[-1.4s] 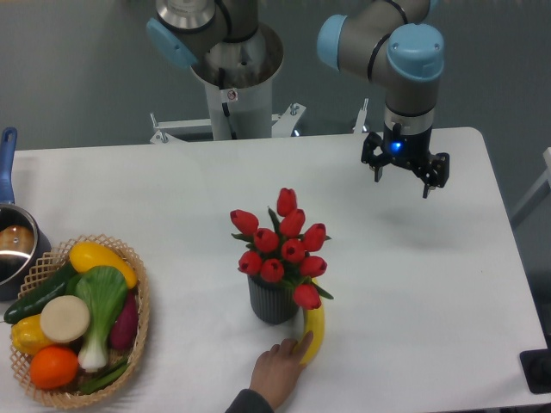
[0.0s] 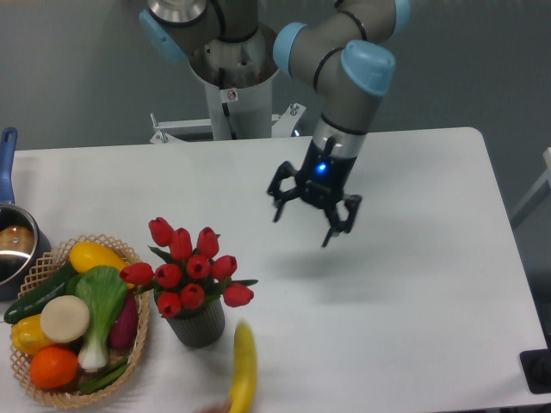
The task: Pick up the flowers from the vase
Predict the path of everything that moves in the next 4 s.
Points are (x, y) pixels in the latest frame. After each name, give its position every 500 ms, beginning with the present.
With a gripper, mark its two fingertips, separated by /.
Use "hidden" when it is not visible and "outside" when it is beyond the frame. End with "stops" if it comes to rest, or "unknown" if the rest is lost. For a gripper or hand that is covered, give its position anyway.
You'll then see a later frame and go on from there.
red tulip bouquet: (189, 272) (189, 272) (180, 277) (169, 283) (162, 278) (153, 262) (158, 255) (198, 232) (277, 219)
dark gray ribbed vase: (195, 315) (195, 315) (192, 315) (188, 317) (184, 319) (182, 318) (182, 315) stops
gripper: (324, 241)/(280, 219) (257, 281)/(216, 246) (214, 288)/(177, 245) (173, 291)/(166, 283) (175, 287)/(175, 287) (163, 266)/(163, 266) (166, 265)/(166, 265) (203, 247)/(203, 247) (273, 232)/(273, 232)

